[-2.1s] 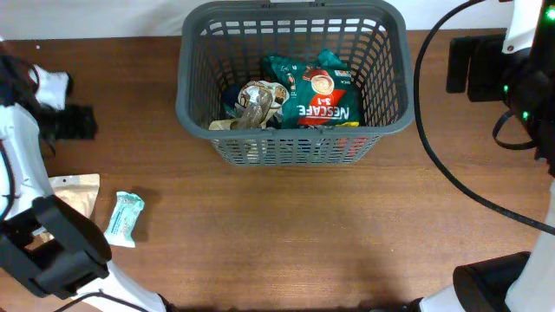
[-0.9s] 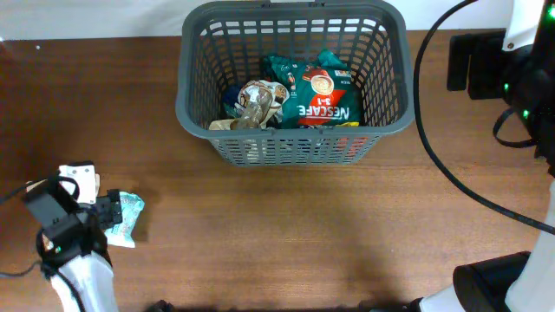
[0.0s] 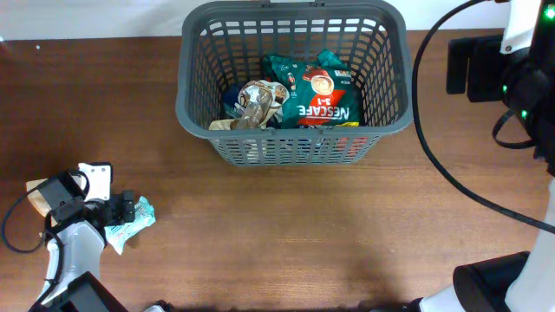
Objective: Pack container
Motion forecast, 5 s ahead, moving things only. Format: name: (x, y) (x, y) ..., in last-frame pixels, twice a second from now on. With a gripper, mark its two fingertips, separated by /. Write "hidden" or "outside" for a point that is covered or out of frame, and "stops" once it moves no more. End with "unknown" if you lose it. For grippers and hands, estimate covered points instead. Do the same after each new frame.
small teal snack packet: (129, 224) (129, 224) (129, 224) (129, 224) (129, 224) (130, 224) (128, 221) (136, 155) (161, 20) (277, 39) (278, 78)
robot's left gripper: (89, 203)/(129, 200) (105, 182)/(143, 183) (112, 203)/(143, 204) (104, 209)/(135, 208) (113, 214)/(142, 212) (120, 221)/(148, 218) (125, 227)/(139, 226) (109, 193)/(110, 193) outside (296, 45)/(298, 47) (258, 53)/(283, 89)
robot's right gripper: (459, 46)/(540, 36) (457, 48)/(537, 37) (458, 48)/(539, 37) (460, 47)/(541, 35) (463, 45)/(545, 34) (464, 45)/(545, 33) (476, 45)/outside (477, 40)/outside (470, 41)/(552, 30) (462, 44)/(542, 32) (458, 45)/(538, 33)

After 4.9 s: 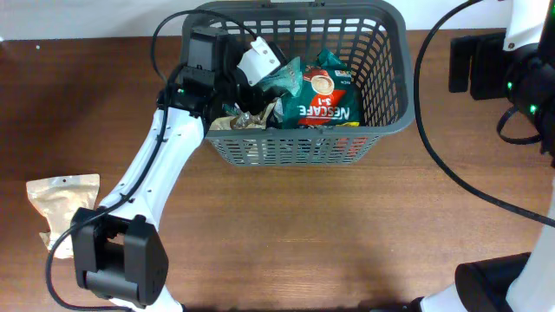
beige paper pouch: (64, 214) (64, 214) (64, 214) (64, 214) (64, 214) (64, 214) (64, 214) (64, 214) (63, 215) (59, 215) (54, 132)
robot's left gripper: (266, 61)/(282, 85) outside/(255, 8) (21, 39)/(78, 59) (21, 158)/(73, 160) (50, 215)/(97, 210) (66, 236)/(111, 225) (41, 252)/(87, 234) (44, 246)/(90, 229) (48, 244)/(92, 228) (66, 228)/(69, 227) (69, 194)/(70, 194)
robot's right gripper: (459, 45)/(538, 33) (458, 45)/(537, 33) (455, 45)/(534, 33) (455, 44)/(534, 32) (455, 45)/(534, 31) (454, 51)/(532, 37) (454, 51)/(532, 37) (455, 53)/(533, 39) (454, 59)/(530, 45) (454, 63)/(529, 49) (454, 64)/(529, 50)

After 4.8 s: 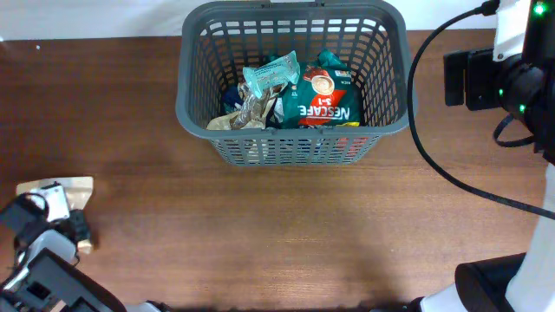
beige paper pouch: (57, 215) (49, 9) (249, 4) (300, 47) (342, 82) stops
robot's left gripper: (66, 225)/(67, 225) (42, 45)/(43, 45) outside (307, 72)/(310, 76) outside/(299, 38) outside/(159, 32) (28, 156)/(132, 180) outside (27, 305)/(106, 282) (51, 233)/(113, 208) (83, 203)/(125, 174)
robot's right gripper: (454, 64)/(529, 50) (453, 63)/(528, 51) (451, 64)/(526, 51) (451, 64)/(526, 52) (462, 65)/(540, 53) outside outside outside outside (456, 280)/(524, 277) (407, 232)/(460, 220)

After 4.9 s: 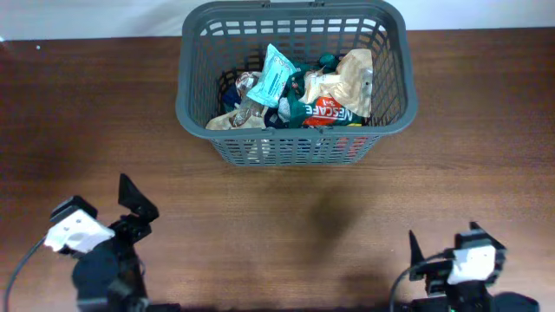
robot's left gripper: (77, 207)/(122, 178) (91, 205)/(129, 176) (90, 205)/(128, 176) (89, 206)/(128, 176) (89, 206)/(128, 176) (89, 206)/(128, 176) (89, 206)/(128, 176) (89, 206)/(128, 176) (89, 206)/(128, 176) (85, 201)/(123, 173) (94, 194)/(121, 182)
robot's right gripper: (417, 232)/(473, 223) (397, 234)/(445, 221) (396, 234)/(445, 221) (405, 231)/(454, 224) (419, 186)/(474, 187) (419, 177)/(472, 180) (427, 176)/(481, 182) (418, 185)/(468, 189) stops

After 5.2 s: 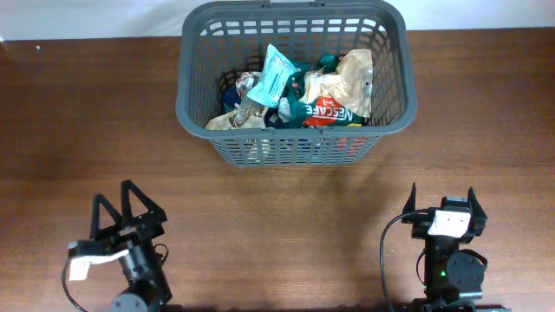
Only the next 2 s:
robot's left gripper: (99, 194)/(124, 182) (124, 202)/(150, 182) (127, 206)/(154, 185) stops

